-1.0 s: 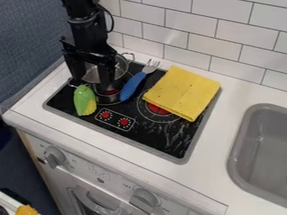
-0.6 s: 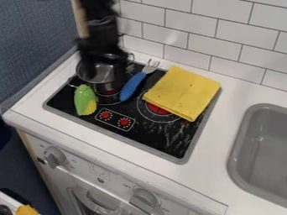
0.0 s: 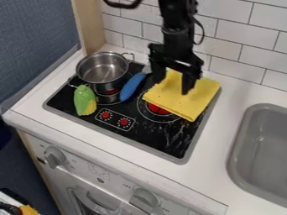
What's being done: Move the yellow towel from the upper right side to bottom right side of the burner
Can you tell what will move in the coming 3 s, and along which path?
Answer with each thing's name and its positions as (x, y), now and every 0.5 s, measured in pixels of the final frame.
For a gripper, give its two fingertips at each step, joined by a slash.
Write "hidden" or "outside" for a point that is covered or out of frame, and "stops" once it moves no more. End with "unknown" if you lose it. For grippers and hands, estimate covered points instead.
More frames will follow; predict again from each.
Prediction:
yellow towel: (182, 92) (181, 94) (172, 112) (159, 141) (158, 149) stops
black robot gripper: (157, 83)/(185, 94) (164, 92)/(189, 104) (154, 110)/(178, 125) (138, 139)/(163, 158) (135, 136)/(162, 154) (133, 116)/(162, 131) (130, 112)/(161, 130)

